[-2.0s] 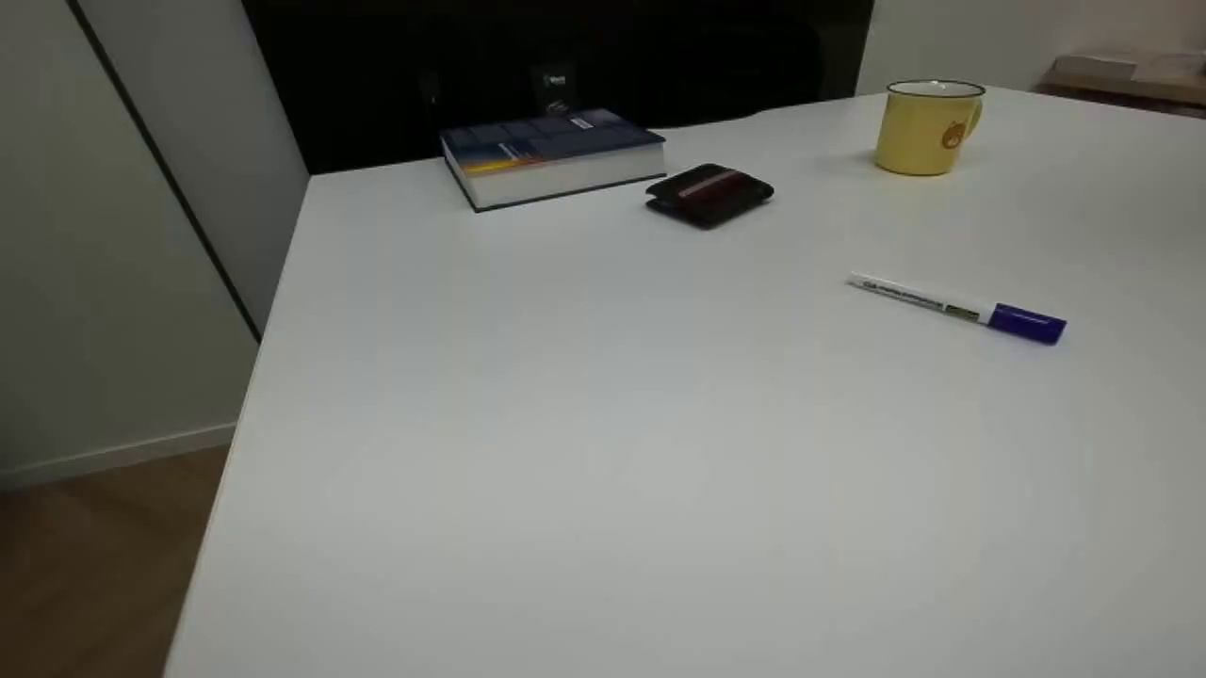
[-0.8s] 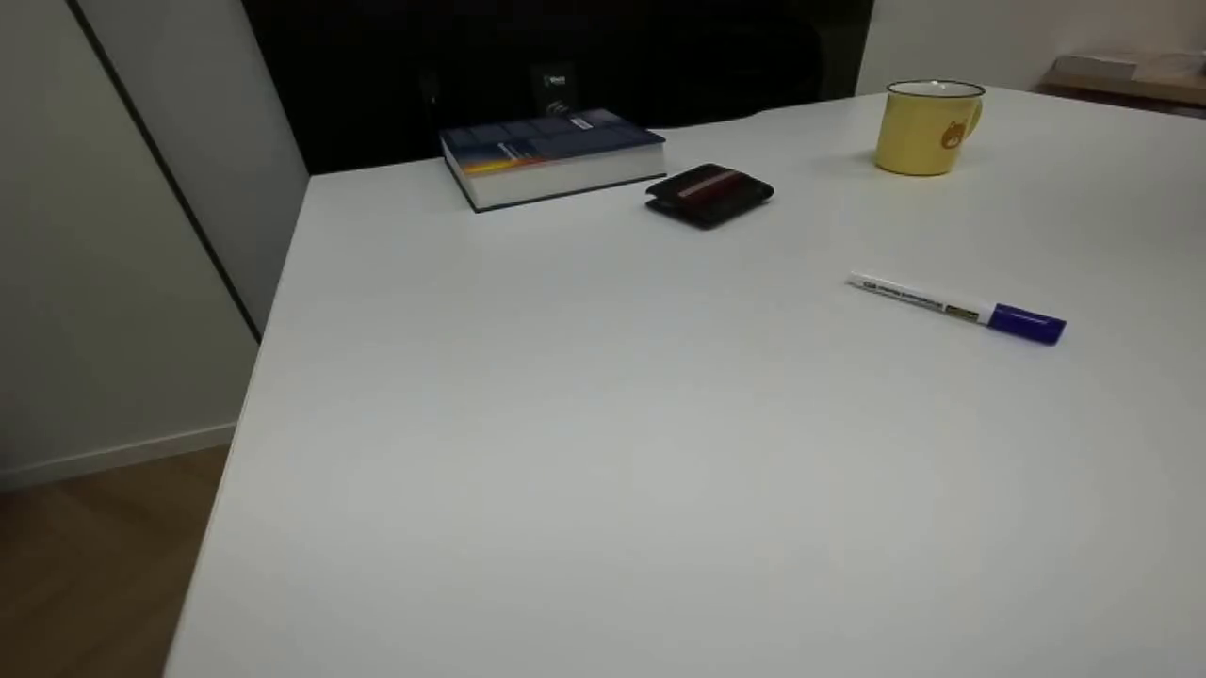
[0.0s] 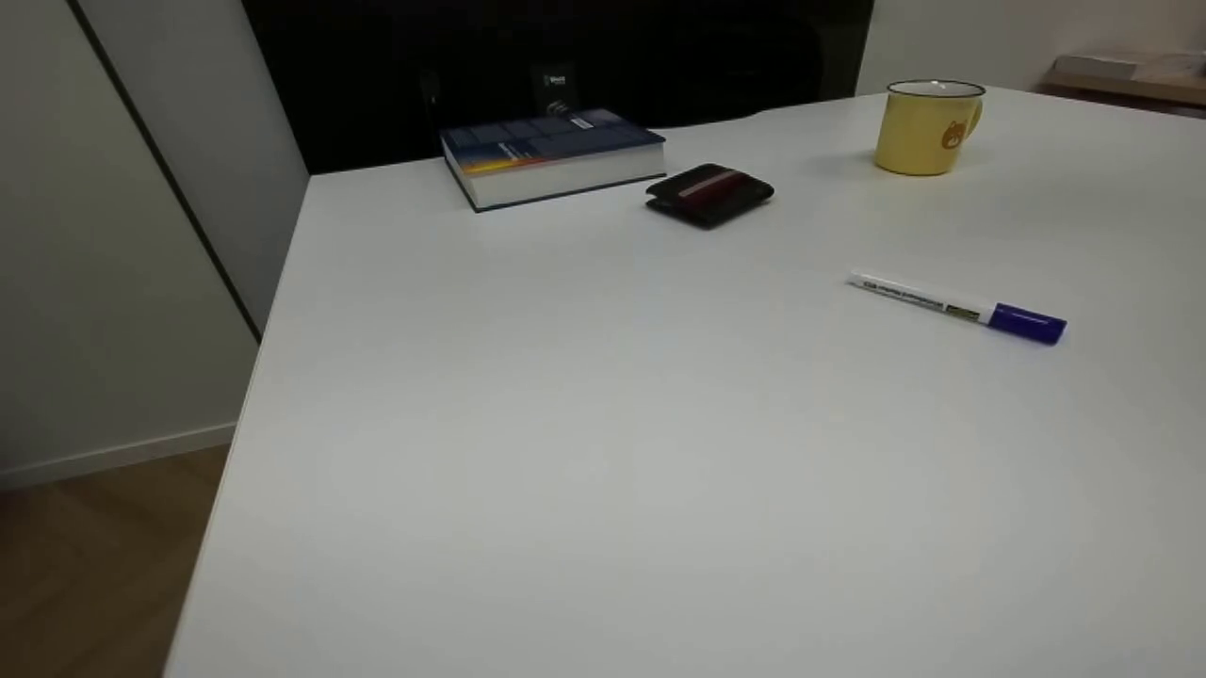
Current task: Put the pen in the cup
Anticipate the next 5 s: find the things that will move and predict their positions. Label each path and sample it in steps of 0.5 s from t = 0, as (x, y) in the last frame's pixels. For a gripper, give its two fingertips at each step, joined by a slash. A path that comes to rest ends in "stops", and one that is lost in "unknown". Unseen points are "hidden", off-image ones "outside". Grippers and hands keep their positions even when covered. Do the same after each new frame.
gripper: outside outside outside (998, 26)/(981, 37) (939, 96)/(916, 122) (908, 167)/(873, 206) (866, 219)/(824, 262) (880, 223)/(836, 265) (901, 231)/(858, 273) (906, 242)/(864, 285) (905, 251)/(866, 296)

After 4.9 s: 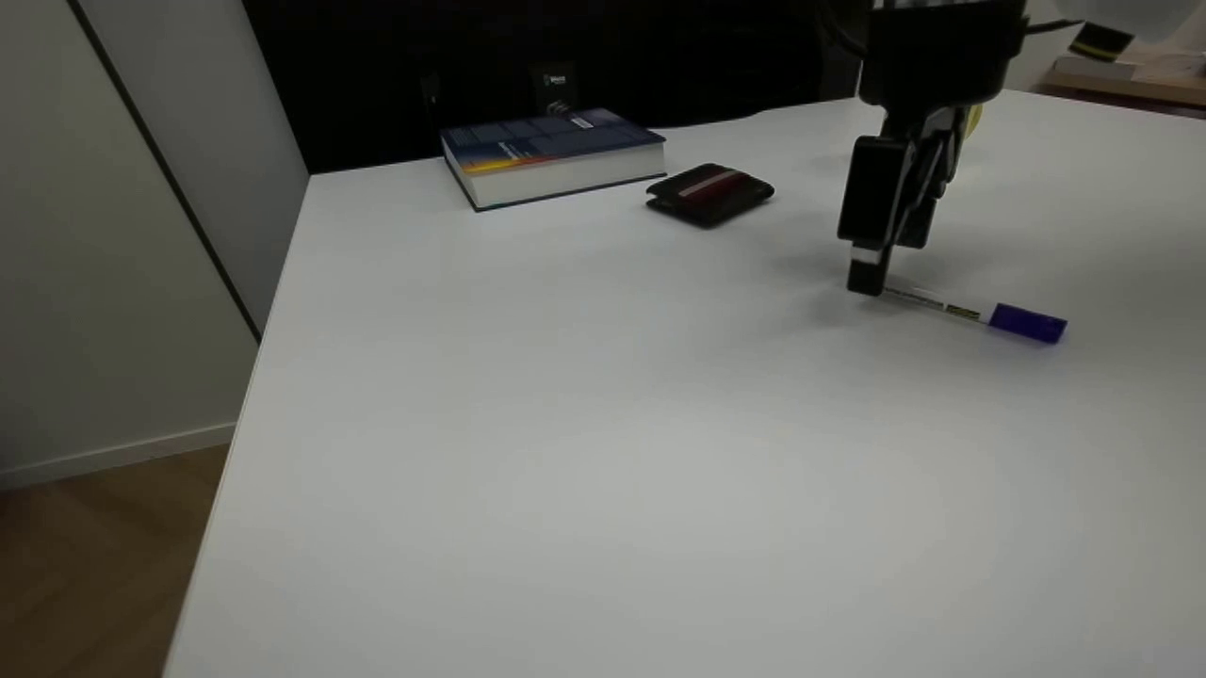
white pen with blue cap: (957, 307) (957, 307) (958, 305) (967, 287) (967, 187) (968, 87) (969, 26) hidden hidden (940, 7) (916, 15)
gripper: (904, 249)/(863, 292) (911, 257)/(877, 305) (906, 281)/(889, 309) (911, 281)/(904, 290) (933, 212)/(925, 220) (930, 92)/(922, 101) outside outside outside outside outside

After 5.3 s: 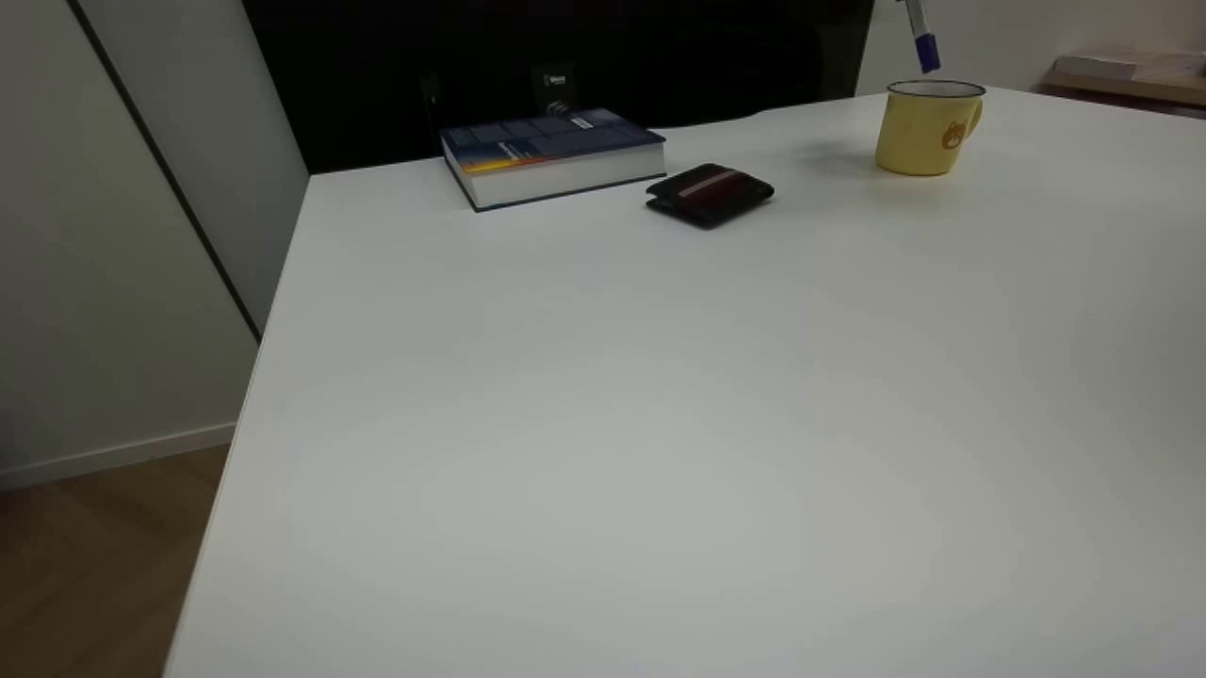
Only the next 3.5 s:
white pen with blue cap: (916, 15) (930, 17) (932, 34) (926, 59) (929, 111) stops
gripper: outside outside (928, 7)/(912, 13) (935, 14)/(899, 28) outside/(871, 12) outside/(849, 4) outside/(862, 17) outside

